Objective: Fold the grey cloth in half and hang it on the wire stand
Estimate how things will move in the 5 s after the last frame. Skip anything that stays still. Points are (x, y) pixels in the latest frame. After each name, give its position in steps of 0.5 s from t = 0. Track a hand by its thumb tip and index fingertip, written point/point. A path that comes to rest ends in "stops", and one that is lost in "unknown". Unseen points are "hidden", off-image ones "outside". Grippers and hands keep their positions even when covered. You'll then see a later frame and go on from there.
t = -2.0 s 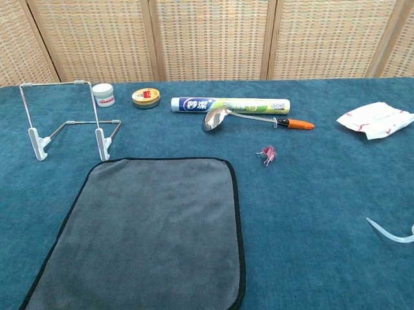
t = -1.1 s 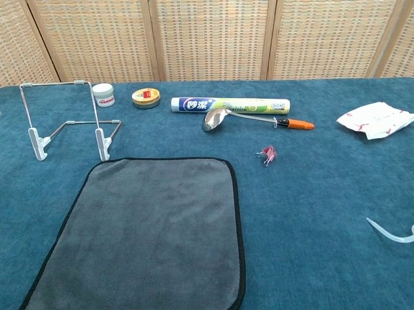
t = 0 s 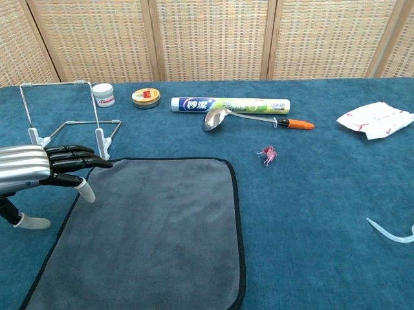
grey cloth with blue underside: (149, 236) (149, 236) (149, 236) (150, 236) (151, 236) (155, 236) (169, 236) (183, 238) (188, 237) stops
five-fingered robot hand: (49, 224)/(92, 200) (60, 229)/(98, 211) (65, 228)/(98, 214) (71, 219)/(90, 215) (74, 217)/(84, 217) (90, 208)/(99, 209) (130, 193)/(138, 194) (190, 203)/(197, 205) (204, 208)/(224, 204) (201, 206)/(274, 172) (173, 198)/(248, 160)

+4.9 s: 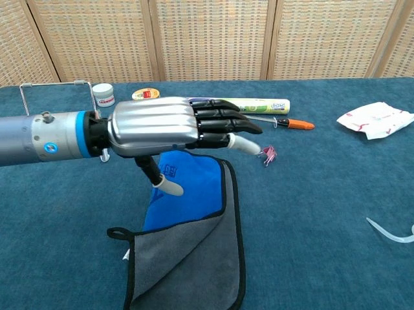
five-fingered robot hand: (182, 192)/(259, 151) (140, 224)/(201, 196) (122, 246)/(169, 229) (135, 250)/(175, 239) (144, 251)/(169, 247) (149, 250)/(157, 250) (183, 242)/(190, 244) (215, 275)/(230, 282) (212, 260)/(306, 254) (190, 179)/(241, 156) (168, 150)/(197, 122)

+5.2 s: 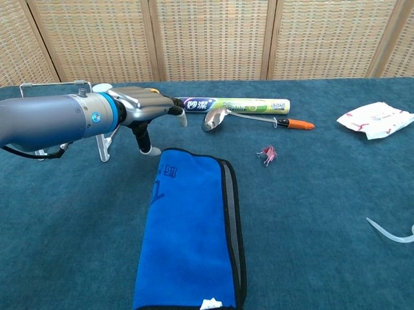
grey cloth with blue underside: (192, 235) (192, 235) (192, 235) (191, 236) (191, 236) (191, 236) (191, 237) (190, 232) (185, 194) (172, 129) (140, 85)
five-fingered robot hand: (160, 152)/(185, 126) (171, 156)/(193, 133) (167, 162)/(182, 145) (164, 167)/(175, 152) (165, 170)/(171, 157) (167, 173)/(167, 162) (168, 174)/(167, 164) (169, 161)/(168, 152) (166, 120)/(165, 111) (147, 61)/(146, 50) (104, 20)/(103, 9)

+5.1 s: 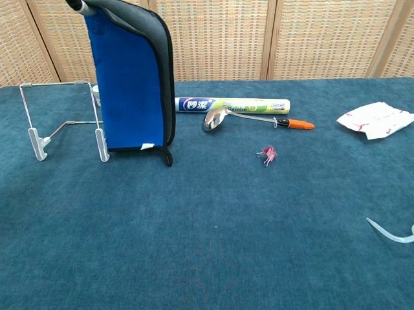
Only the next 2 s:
grey cloth with blue underside: (133, 76) (85, 61) (60, 66) (63, 88) (67, 101)

